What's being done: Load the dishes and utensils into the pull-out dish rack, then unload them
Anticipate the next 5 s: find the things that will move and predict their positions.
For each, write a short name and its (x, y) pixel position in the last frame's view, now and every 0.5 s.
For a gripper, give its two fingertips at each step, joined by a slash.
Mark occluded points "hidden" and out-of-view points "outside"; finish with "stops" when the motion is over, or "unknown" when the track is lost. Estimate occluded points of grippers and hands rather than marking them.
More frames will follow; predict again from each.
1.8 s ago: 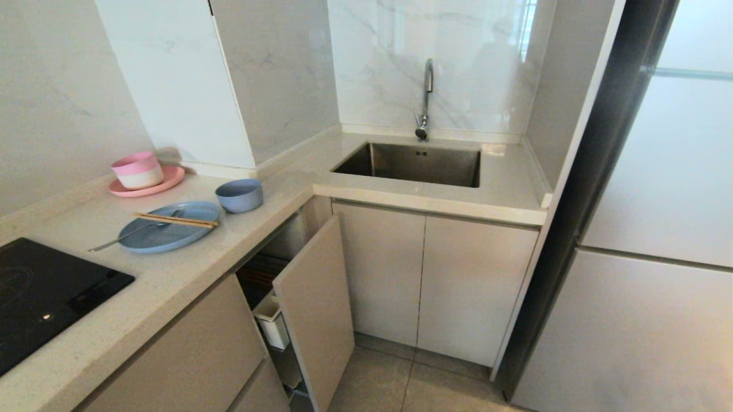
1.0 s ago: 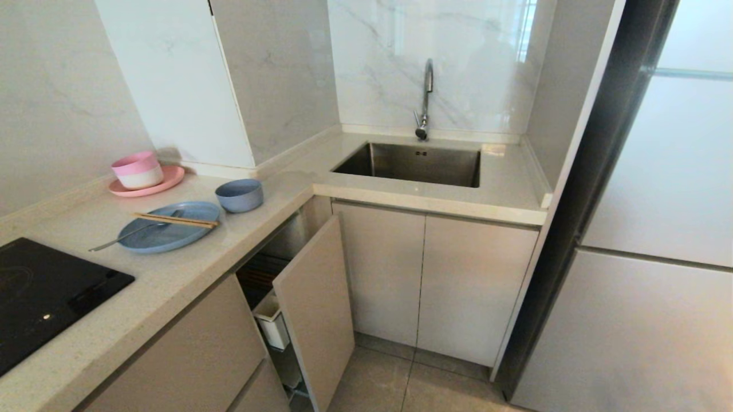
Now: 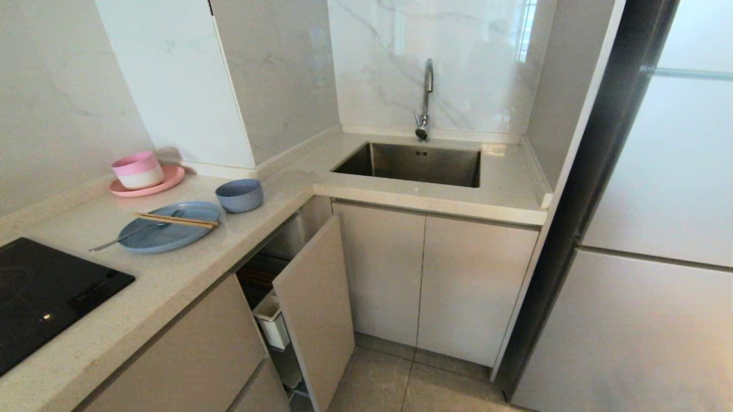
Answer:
pull-out dish rack drawer: (291, 314) (291, 314) (291, 314) (291, 314) (291, 314) (291, 314) (291, 314) (291, 314) (291, 314) (301, 316) (311, 319)
robot's left gripper: outside (167, 134)/(169, 134) (235, 194)/(236, 194) (265, 227)/(266, 228) (286, 243)/(287, 243) (291, 254)/(292, 254) (282, 251)/(304, 255) (284, 254)/(316, 260) (294, 264)/(329, 271) (304, 269)/(341, 278) (323, 275)/(362, 284)

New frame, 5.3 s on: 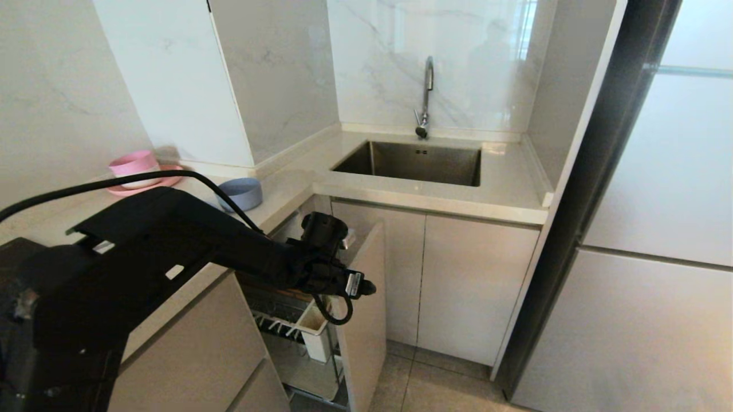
pull-out dish rack drawer: (317, 320) (323, 322) (329, 324) (334, 325) (337, 326) stops
robot's left gripper: (334, 279)/(374, 289) (351, 286)/(392, 294) (363, 290)/(407, 298) (374, 299)/(418, 305) (381, 306)/(425, 310) (393, 307)/(438, 313) (402, 313)/(450, 322) (390, 300)/(439, 312) (371, 280)/(420, 296) (354, 242)/(408, 254) (317, 184)/(356, 189)

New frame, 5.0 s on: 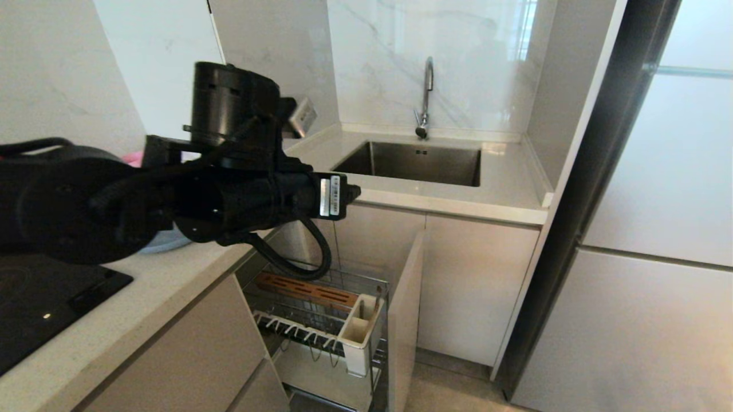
pull-out dish rack drawer: (341, 327) (341, 327) (341, 327) (341, 327) (341, 327) (341, 327) (341, 327) (341, 324) (336, 309) (331, 291) (325, 275)
blue bowl: (239, 195) (239, 195) (239, 195) (239, 195) (239, 195) (239, 195) (239, 195) (236, 191) (220, 172) (198, 151) (171, 128)
robot's left gripper: (317, 184)/(356, 189) (239, 112)/(241, 112) outside outside outside outside stops

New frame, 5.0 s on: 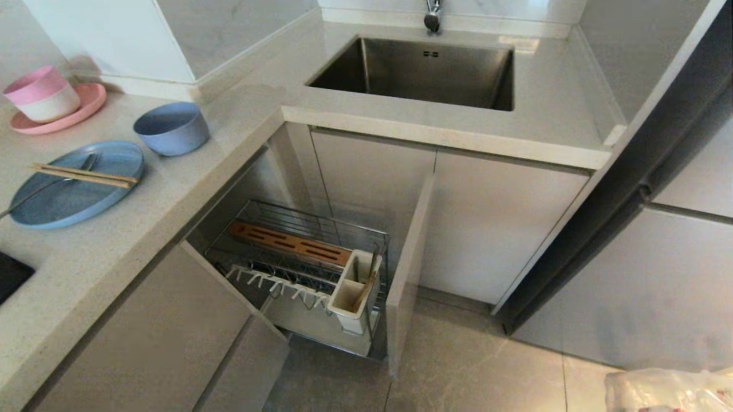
pull-out dish rack drawer: (325, 275) (318, 255) (311, 237) (306, 223) stops
blue bowl: (171, 128) (134, 102) (84, 72) (35, 45) (29, 42) (22, 39) (22, 39) (22, 39) (24, 31) stops

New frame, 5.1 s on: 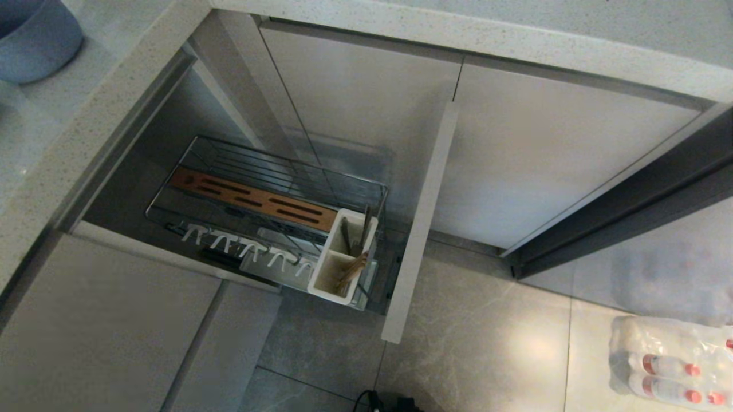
blue bowl: (26, 32) (26, 32) (26, 32) (26, 32) (25, 32) (14, 33) (6, 23) (2, 18) (7, 17) hidden hidden
robot's left gripper: outside outside outside (9, 13)/outside (19, 19)/outside (50, 3)/(53, 1) (44, 2)/(47, 1) outside outside stops

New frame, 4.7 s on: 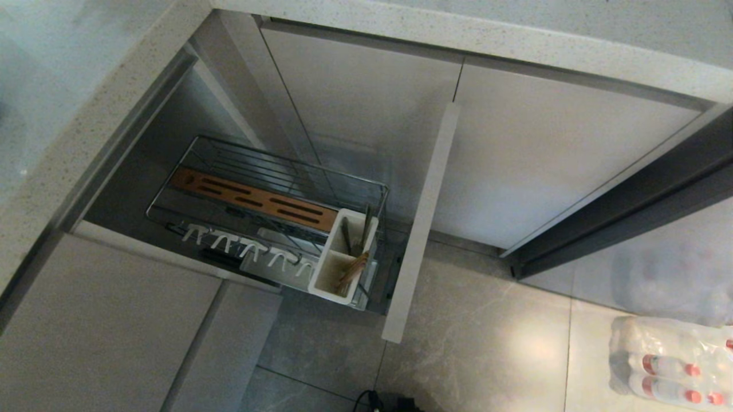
blue bowl: hidden hidden (232, 55) (287, 106) (299, 141) (306, 157) (308, 166) (307, 173) (310, 173) (306, 165) (304, 162)
robot's left gripper: outside outside outside (280, 67)/(280, 65) (293, 111)/(293, 109) (299, 124)/(300, 122) (301, 133)/(302, 132) (302, 146)/(303, 145) (309, 145)/(310, 144) (304, 138)/(304, 137) (300, 134)/(300, 132)

